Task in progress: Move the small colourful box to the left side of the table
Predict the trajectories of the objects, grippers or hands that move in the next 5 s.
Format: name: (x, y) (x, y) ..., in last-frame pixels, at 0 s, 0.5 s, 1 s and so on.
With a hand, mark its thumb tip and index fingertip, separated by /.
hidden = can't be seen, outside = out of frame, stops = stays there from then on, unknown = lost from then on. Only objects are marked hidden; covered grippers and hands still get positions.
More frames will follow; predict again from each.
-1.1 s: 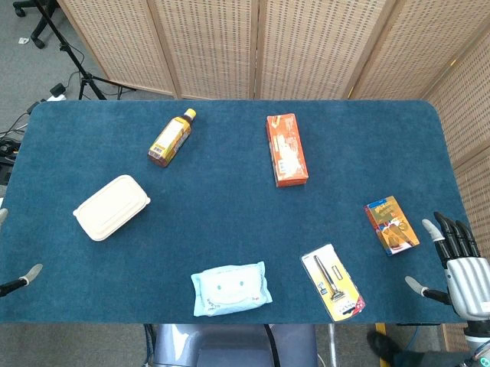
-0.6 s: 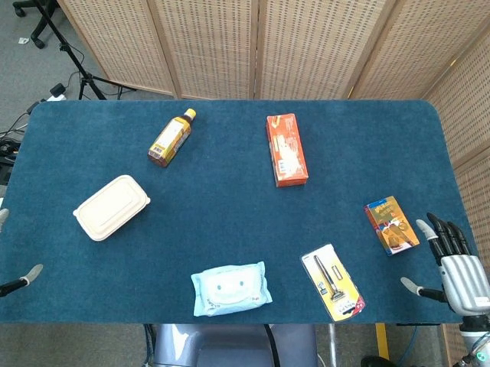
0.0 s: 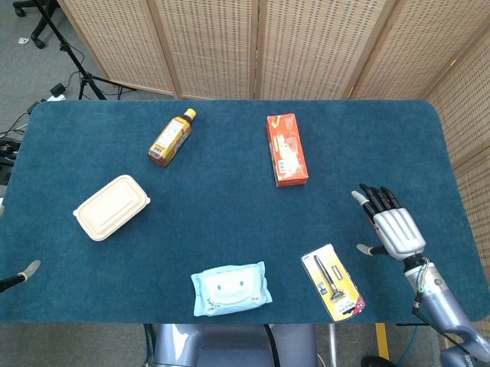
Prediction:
small colourful box: (391, 226) (392, 225) (394, 224) (373, 216) (337, 203) (279, 203) (248, 226) (245, 230) stops
left robot hand: (39, 261)/(3, 206) (38, 260)/(1, 205) (40, 261)/(4, 206) (38, 261)/(1, 205) (36, 261)/(0, 205) (28, 260)/(0, 206) (34, 260)/(4, 205) (60, 263)/(41, 206) (120, 260)/(133, 207) (187, 250)/(216, 207) (230, 247)/(263, 208)
right robot hand: (358, 245)/(352, 192) (364, 234)/(362, 185) (384, 236)/(389, 190) (362, 229)/(365, 183) (328, 219)/(323, 173) (276, 219)/(258, 177) (255, 237)/(237, 187) (309, 226)/(300, 168) (419, 240)/(443, 180) (430, 255)/(462, 198) (437, 258)/(472, 201)

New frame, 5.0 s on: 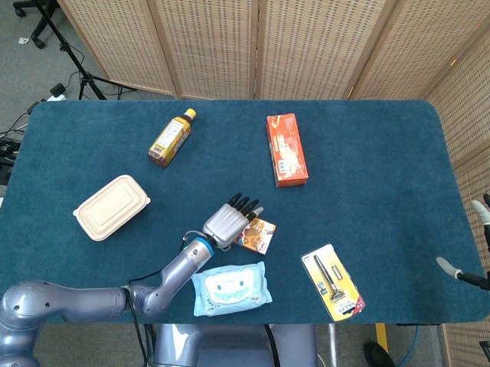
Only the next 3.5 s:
small colourful box: (245, 230) (243, 232) (169, 172) (73, 166) (70, 178) (73, 182) stops
left robot hand: (230, 247)/(263, 208) (230, 246)/(254, 213) (159, 196)/(166, 152) (75, 187)/(67, 146) (73, 194)/(62, 158) (71, 202)/(58, 165) (58, 217)/(35, 172) (45, 233)/(12, 179)
right robot hand: (437, 258)/(472, 201) (439, 259)/(475, 203) (434, 264)/(468, 206) (427, 267)/(456, 209) (423, 266)/(450, 209) stops

